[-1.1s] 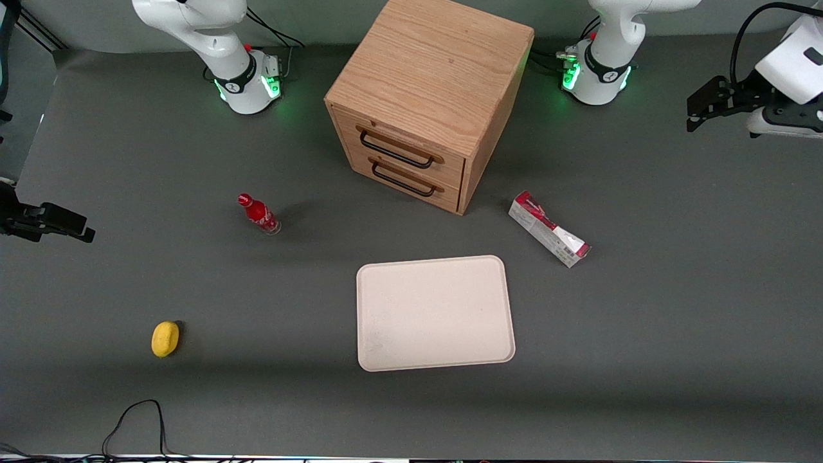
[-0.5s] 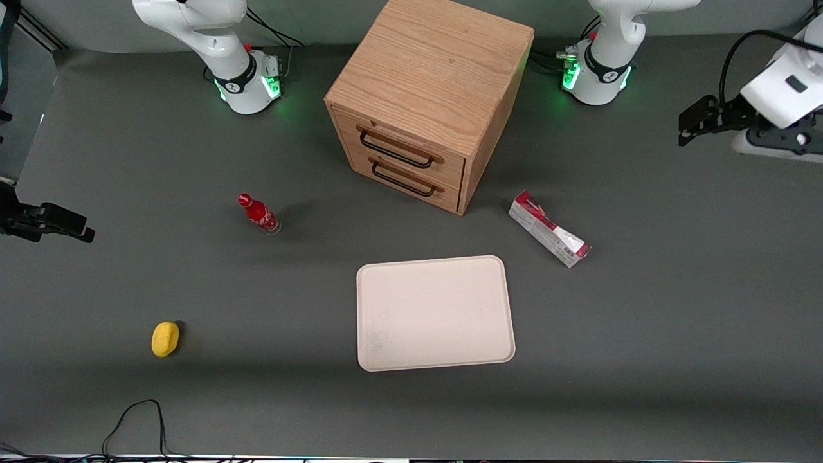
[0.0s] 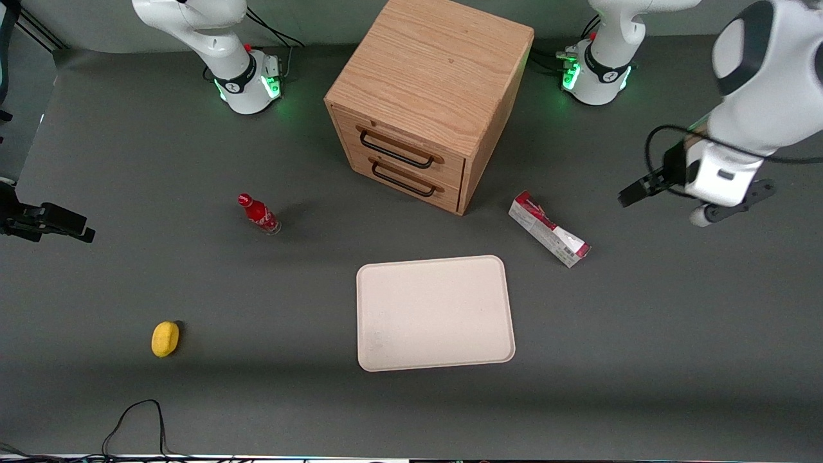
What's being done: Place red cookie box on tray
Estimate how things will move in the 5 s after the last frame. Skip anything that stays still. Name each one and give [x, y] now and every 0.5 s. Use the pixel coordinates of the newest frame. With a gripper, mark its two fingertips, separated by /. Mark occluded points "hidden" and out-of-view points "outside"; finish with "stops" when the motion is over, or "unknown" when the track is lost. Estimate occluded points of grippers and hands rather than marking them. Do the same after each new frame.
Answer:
red and white cookie box: [549, 229] [549, 229] [550, 230] [552, 231] [551, 235] [541, 251] [531, 268] [515, 285] [490, 299] [488, 303] [487, 306]
right gripper: [625, 206]/[620, 195] [569, 236]/[580, 219] [549, 245]/[564, 228] [549, 242]/[562, 228] [547, 242]/[559, 231] [534, 256]/[550, 249] [522, 270]/[540, 267] [503, 285]/[524, 284] [479, 299]/[499, 298] [477, 303]/[499, 302] [473, 306]/[504, 305]

